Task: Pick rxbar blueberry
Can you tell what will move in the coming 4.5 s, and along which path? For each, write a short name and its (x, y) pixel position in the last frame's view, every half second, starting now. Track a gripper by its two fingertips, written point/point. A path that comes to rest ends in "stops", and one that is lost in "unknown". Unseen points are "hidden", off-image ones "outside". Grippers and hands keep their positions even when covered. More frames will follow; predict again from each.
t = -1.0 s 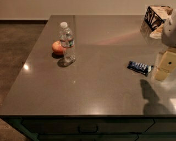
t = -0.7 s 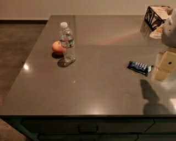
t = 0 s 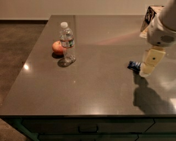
blue RXBAR snack bar: (140, 68) (140, 68) (140, 68) (140, 68) (140, 68) (141, 68) (141, 67) (137, 65) (125, 58) (117, 53)
robot gripper: (143, 75)/(141, 36) (138, 75)/(138, 42) (137, 77)/(138, 47) (136, 79)/(137, 51) (134, 80)/(136, 56) (135, 77)/(136, 61) (136, 70)/(136, 63) (132, 68)/(132, 60) (120, 61)/(119, 53) (112, 56)/(111, 48)

